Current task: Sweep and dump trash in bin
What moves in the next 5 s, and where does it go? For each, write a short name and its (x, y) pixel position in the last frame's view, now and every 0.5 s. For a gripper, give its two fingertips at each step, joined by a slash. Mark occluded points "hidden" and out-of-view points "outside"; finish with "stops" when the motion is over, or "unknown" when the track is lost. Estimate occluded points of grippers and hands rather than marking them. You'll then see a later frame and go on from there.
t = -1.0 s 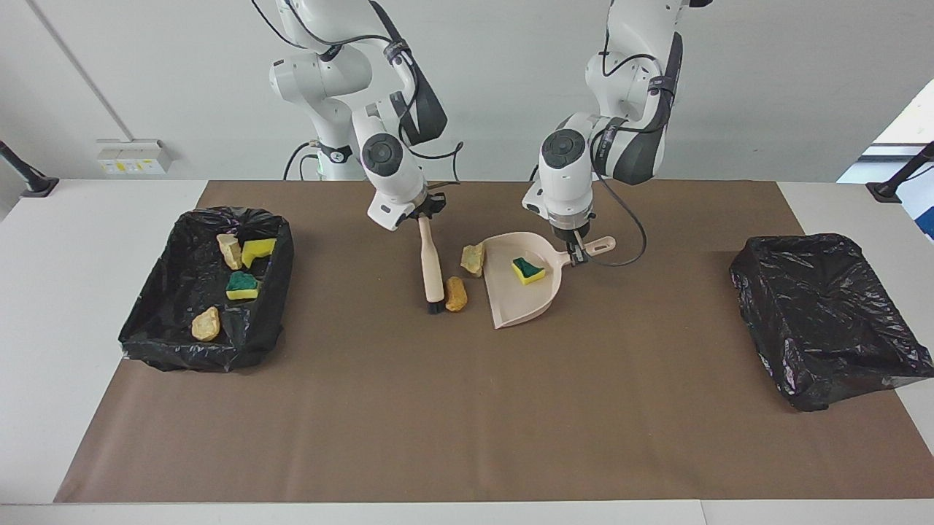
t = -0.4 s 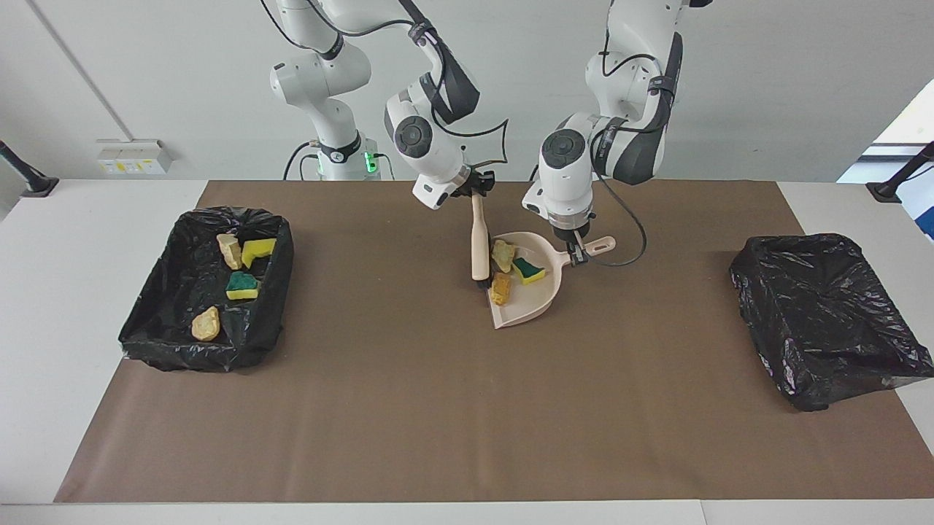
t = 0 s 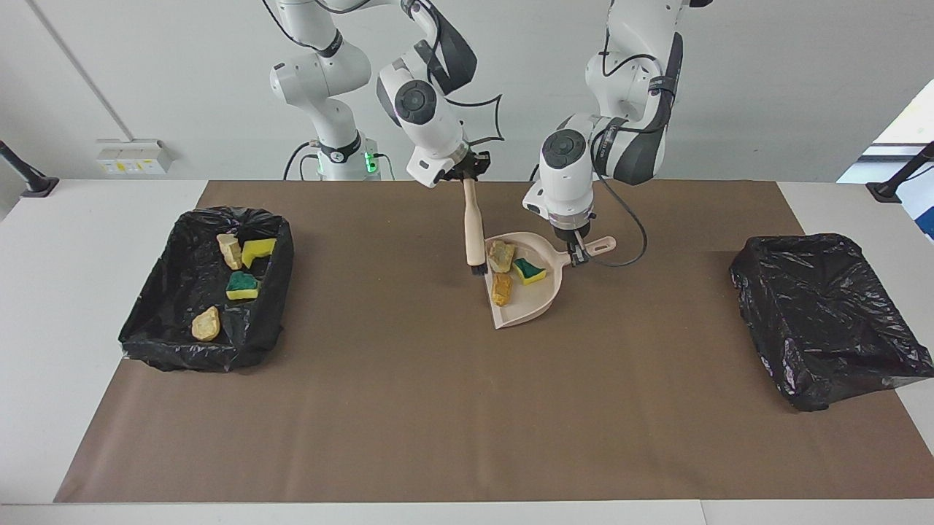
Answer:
wooden-handled brush: (473, 226) (439, 214) (446, 210) (461, 211) stops
pale pink dustpan: (527, 276) (530, 280) (549, 283) (679, 273) (817, 264) (866, 271) (882, 277) (899, 279) (902, 268) (799, 285) (669, 326)
green and yellow sponge: (528, 270) (533, 274) (553, 279) (680, 267) (813, 255) (866, 261) (886, 269) (887, 279) (849, 292) stops
pale striped bread piece: (501, 257) (506, 258) (525, 260) (646, 249) (771, 241) (822, 249) (840, 256) (839, 262) (795, 264) hidden (795, 264)
golden-brown bread piece: (501, 289) (504, 290) (524, 293) (660, 283) (804, 274) (855, 283) (867, 290) (864, 299) (829, 309) stops
robot's left gripper: (572, 254)/(577, 265) (582, 264)/(585, 276) (639, 272)/(644, 284) (765, 249)/(776, 261) (870, 229)/(885, 240) outside outside outside outside (883, 251)/(891, 267) (725, 290)/(736, 303)
robot's right gripper: (466, 181)/(477, 179) (433, 167)/(443, 167) (459, 171)/(468, 171) (466, 175)/(475, 175) (463, 179)/(473, 179) (459, 182)/(473, 182) (461, 182)/(476, 182) (455, 181)/(483, 181) (454, 184)/(488, 184) (427, 180)/(465, 182) (342, 182)/(386, 186)

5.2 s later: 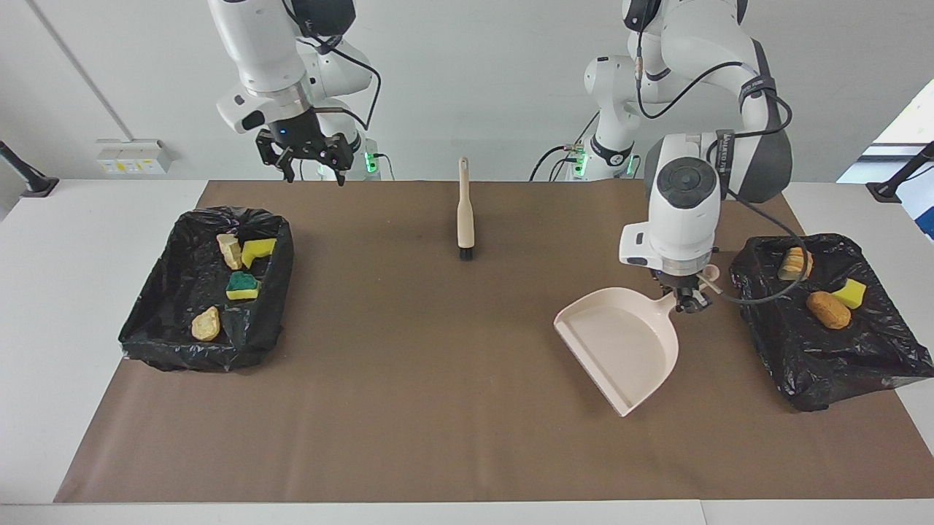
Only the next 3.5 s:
pale pink dustpan: (623, 341) (538, 347) (494, 356) (481, 353) stops
robot's left gripper: (673, 296)/(685, 307) (559, 289)/(573, 295) (491, 302)/(506, 303) (468, 299)/(482, 299) (477, 301)/(517, 299) (603, 247)/(651, 250) (675, 171)/(728, 175) (693, 160)/(750, 166)
robot's right gripper: (299, 180)/(345, 183) (212, 172)/(264, 172) (214, 172)/(264, 172) (213, 156)/(264, 156) (207, 159)/(259, 161) stops

